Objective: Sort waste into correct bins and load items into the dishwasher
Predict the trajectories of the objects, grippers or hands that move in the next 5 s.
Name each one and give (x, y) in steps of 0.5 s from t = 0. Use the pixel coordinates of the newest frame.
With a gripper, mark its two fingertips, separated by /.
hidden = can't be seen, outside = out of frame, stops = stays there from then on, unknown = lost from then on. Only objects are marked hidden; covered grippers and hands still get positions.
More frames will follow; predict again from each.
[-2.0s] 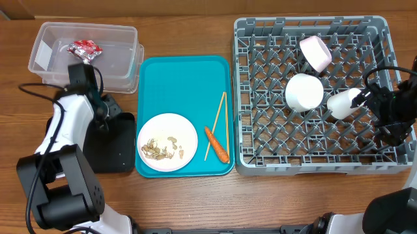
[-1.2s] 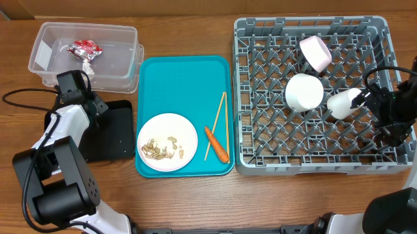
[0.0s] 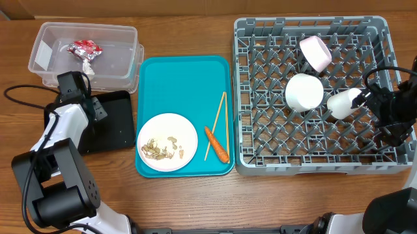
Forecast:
pale pink plate: (167, 142) (167, 142) (167, 142) (167, 142) (167, 142) (167, 142) (167, 142) (167, 142) (167, 143) (163, 143) (161, 135)
rice and peanut shell scraps: (164, 146) (164, 146) (164, 146) (164, 146) (164, 146) (164, 146) (164, 146) (164, 146) (162, 147) (159, 148) (156, 141)
robot's left gripper: (88, 119)/(88, 118) (61, 133)/(61, 133) (57, 122)/(58, 122) (61, 101)/(63, 98) (65, 97)/(70, 90) (78, 112)/(87, 102) (155, 120)/(170, 118) (188, 149)/(198, 151) (187, 155)/(196, 156) (191, 154)/(191, 154) (186, 141)/(186, 141)

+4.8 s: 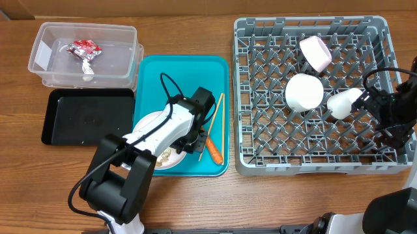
pale pink plate: (160, 140) (162, 126) (161, 116) (155, 112) (141, 113) (124, 115) (114, 114) (108, 108) (101, 99) (98, 95) (97, 95)
rice and peanut shell scraps: (155, 147) (157, 133) (156, 122) (149, 119) (138, 120) (123, 124) (112, 126) (104, 126) (97, 124) stops
robot's left gripper: (187, 149)/(187, 149) (185, 132)/(185, 133) (185, 123)/(185, 123) (180, 119)/(180, 119) (166, 116)/(166, 116) (152, 109)/(153, 109) (140, 106)/(140, 106) (118, 91)/(118, 91) (101, 83)/(101, 83) stops

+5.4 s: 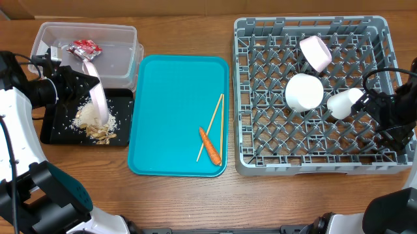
pale pink plate: (95, 93) (106, 96) (144, 102) (178, 109) (178, 112) (177, 112) (177, 112) (178, 114) (180, 116) (232, 68) (289, 31)
robot's left gripper: (98, 80)/(98, 80) (100, 86)/(100, 86) (158, 89)/(158, 89) (209, 116)/(209, 116) (187, 101)/(204, 103) (98, 103)/(124, 91) (90, 106)/(117, 91) stops
robot's right gripper: (351, 115)/(379, 141) (351, 115)/(380, 141) (351, 114)/(380, 140) (351, 114)/(380, 140) (351, 114)/(380, 140) (254, 81)/(289, 81) (185, 112)/(211, 103) (186, 115)/(210, 111) (202, 116)/(203, 116) (252, 57)/(252, 57) (337, 32)/(337, 33)

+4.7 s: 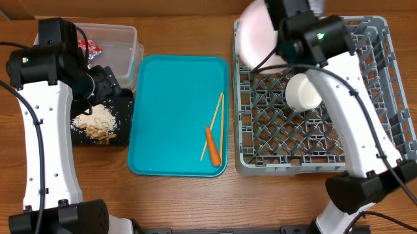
pale pink plate: (266, 36) (304, 27) (268, 56) (268, 59) stops
orange carrot: (213, 148) (213, 148) (213, 148) (213, 148) (213, 148) (213, 148) (213, 147) (214, 147) (195, 142) (148, 130) (101, 118)
wooden chopstick: (211, 127) (211, 127) (211, 127) (211, 127) (211, 127) (211, 127) (207, 129) (201, 131) (195, 131) (190, 127) (185, 124)
robot's left gripper: (90, 106)/(117, 91) (90, 106)/(117, 91) (90, 106)/(117, 91) (90, 106)/(117, 91) (89, 107)/(118, 91) (126, 108)/(156, 97) (203, 153)/(229, 146) (202, 152)/(224, 141) (204, 148)/(207, 147) (133, 116)/(135, 114) (88, 115)/(90, 112)
robot's right gripper: (310, 40)/(310, 40) (327, 47)/(327, 47) (288, 65)/(290, 65) (257, 66)/(283, 69) (231, 98)/(265, 95) (231, 115)/(263, 115) (298, 102)/(333, 115) stops

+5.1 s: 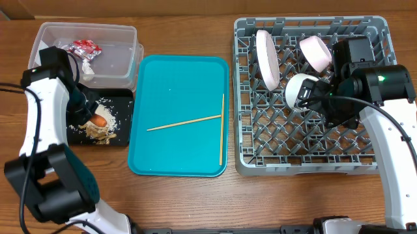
orange carrot: (92, 116) (97, 121) (102, 126) stops
wooden chopstick: (184, 123) (184, 123) (184, 123) (184, 123) (184, 123) (183, 137) (182, 137) (182, 133) (182, 133) (183, 128) (194, 109)
robot's left gripper: (91, 118)/(93, 115) (94, 133)/(105, 121) (70, 126)/(95, 98) (71, 130)/(96, 102) stops
robot's right gripper: (299, 103)/(334, 116) (299, 103)/(334, 116) (237, 104)/(269, 88) (191, 138)/(200, 110) (187, 140)/(193, 117) (194, 138)/(196, 130) (197, 137)/(198, 134) (196, 142)/(200, 132) (200, 139)/(201, 136) (205, 137)/(205, 137) (199, 112)/(199, 112)

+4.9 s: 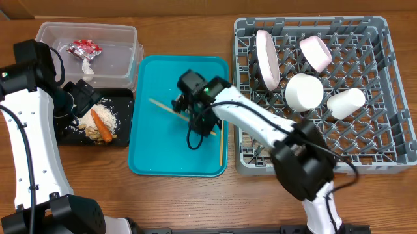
wooden chopstick: (182, 117) (241, 75) (251, 84) (251, 110) (251, 117) stops
wooden chopstick: (222, 130) (222, 130) (222, 130) (222, 130) (222, 130) (222, 130) (222, 130) (222, 130) (216, 130) (212, 130) (242, 103)
robot's right gripper: (202, 126)/(202, 126) (250, 88)/(250, 88) (255, 107)/(255, 107) (245, 116)/(248, 117) (236, 109)/(245, 110) (199, 125)/(229, 124) (201, 127)/(227, 129) (199, 128)/(225, 130) (209, 131)/(217, 131) (215, 133)/(215, 133) (239, 99)/(240, 99)

